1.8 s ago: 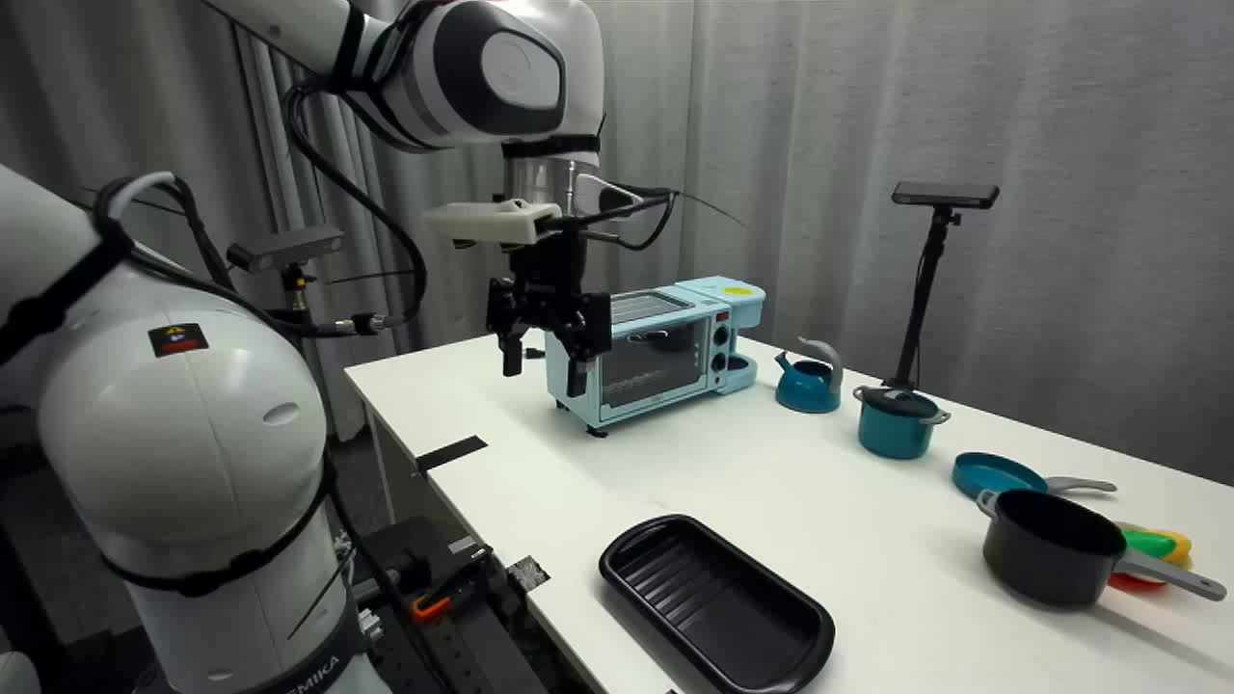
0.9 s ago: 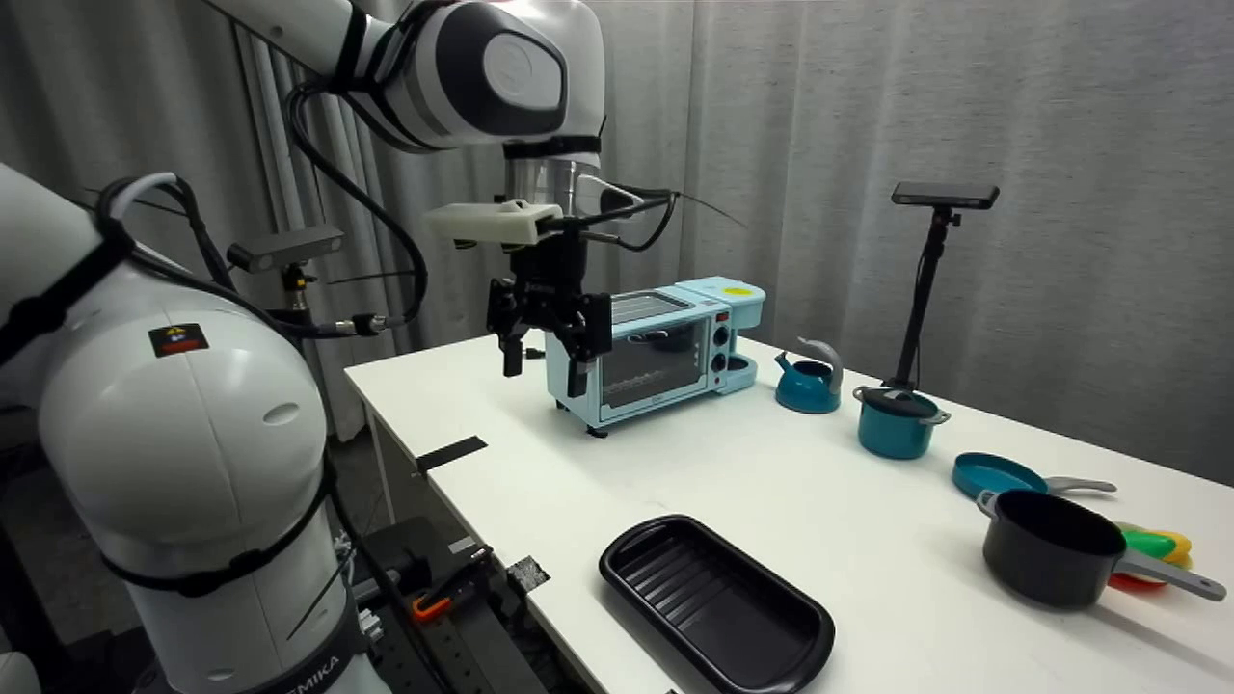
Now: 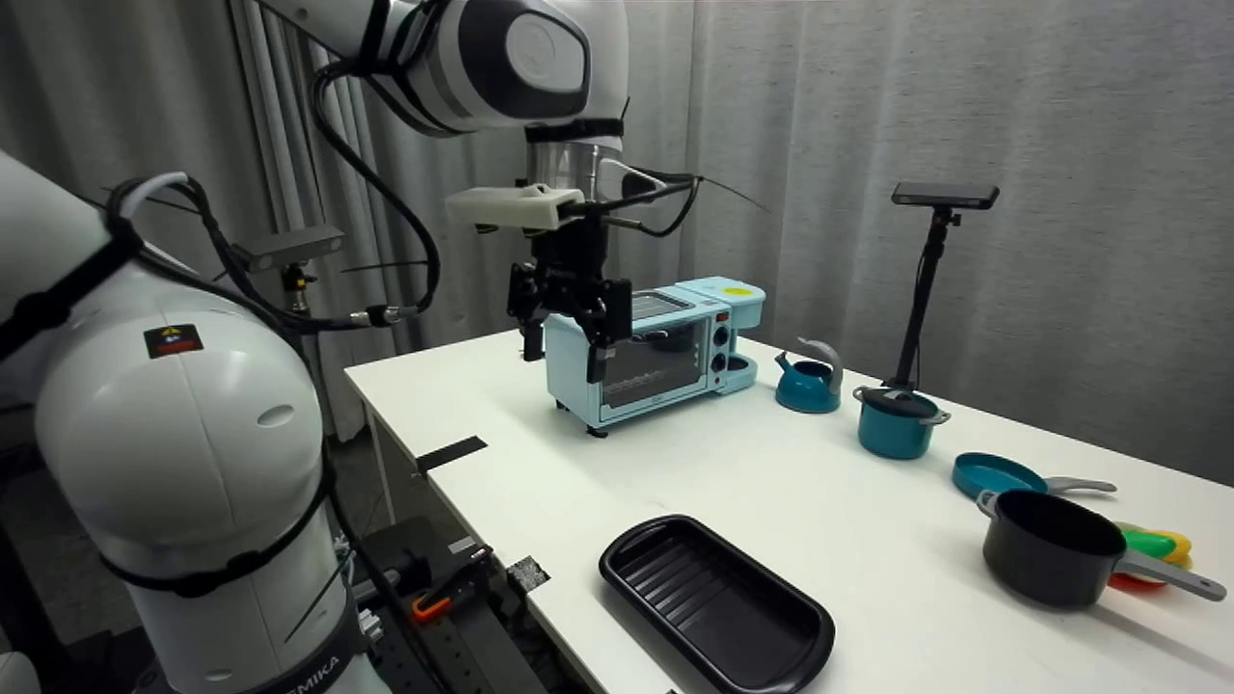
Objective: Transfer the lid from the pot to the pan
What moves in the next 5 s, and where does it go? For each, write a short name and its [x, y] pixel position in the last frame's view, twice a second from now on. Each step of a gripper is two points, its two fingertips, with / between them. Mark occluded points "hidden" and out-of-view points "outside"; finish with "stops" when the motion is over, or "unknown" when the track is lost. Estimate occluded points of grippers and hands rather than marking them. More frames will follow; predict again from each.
gripper: [597, 379]/[538, 360] [650, 359]/[592, 339] [711, 348]/[650, 326] [741, 352]/[681, 332] [763, 357]/[703, 337] [801, 354]/[740, 335] [836, 358]/[773, 338] [846, 362]/[783, 343] [846, 363]/[783, 343] [854, 368]/[792, 348] [875, 357]/[816, 339]

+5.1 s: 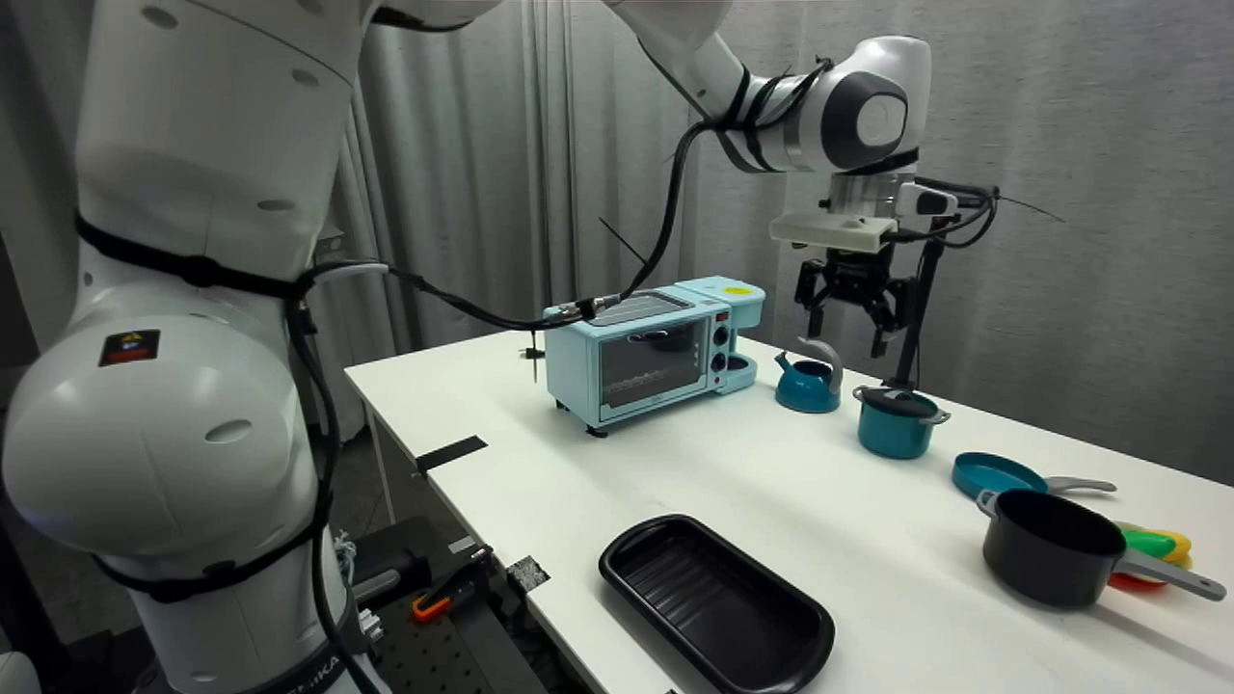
gripper: [877, 356]/[818, 339] [894, 364]/[838, 347] [904, 380]/[849, 364] [922, 383]/[868, 368] [937, 386]/[883, 372] [944, 392]/[890, 378] [944, 392]/[890, 377] [936, 391]/[883, 377] [887, 388]/[839, 375] [901, 393]/[852, 380] [920, 395]/[869, 381]

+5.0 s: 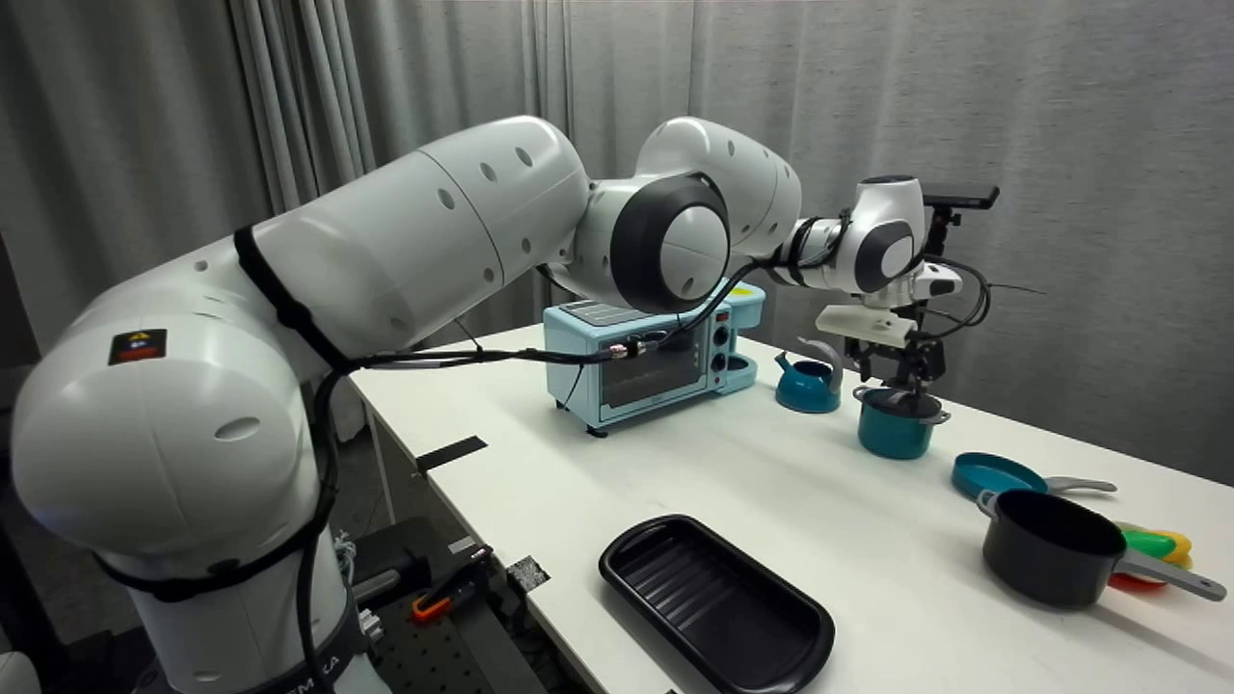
round glass lid: [902, 401] [901, 400] [900, 399] [902, 395] [919, 364] [947, 364] [959, 391] [979, 421] [992, 444] [983, 445] [968, 477]
gripper: [920, 395]/[869, 381] [916, 408]/[878, 397] [901, 405]/[892, 403] [901, 402]/[893, 400] [916, 368]/[908, 366] [944, 366]/[935, 363] [959, 396]/[950, 393] [972, 434]/[963, 431] [989, 447]/[980, 444] [977, 446]/[968, 443] [981, 453]/[960, 444]

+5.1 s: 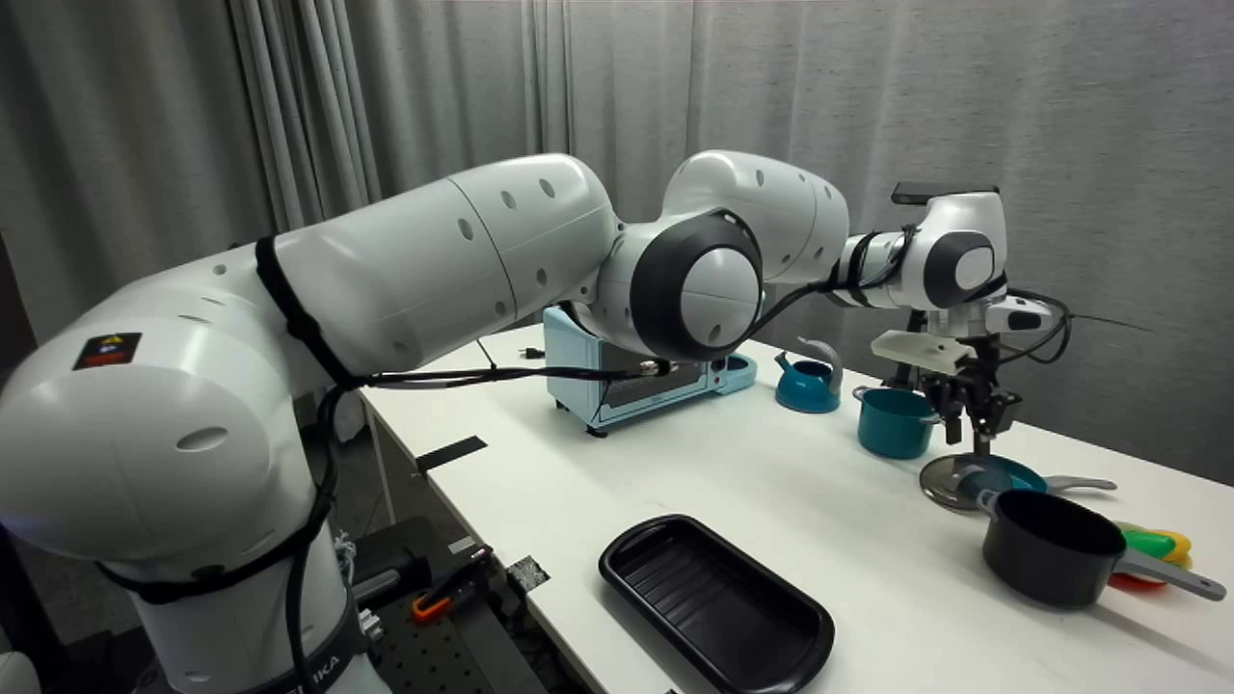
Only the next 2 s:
gripper: [983, 454]/[957, 444] [1001, 454]/[948, 433] [1016, 431]/[960, 411] [1057, 389]/[993, 373] [1083, 374]/[1013, 358]

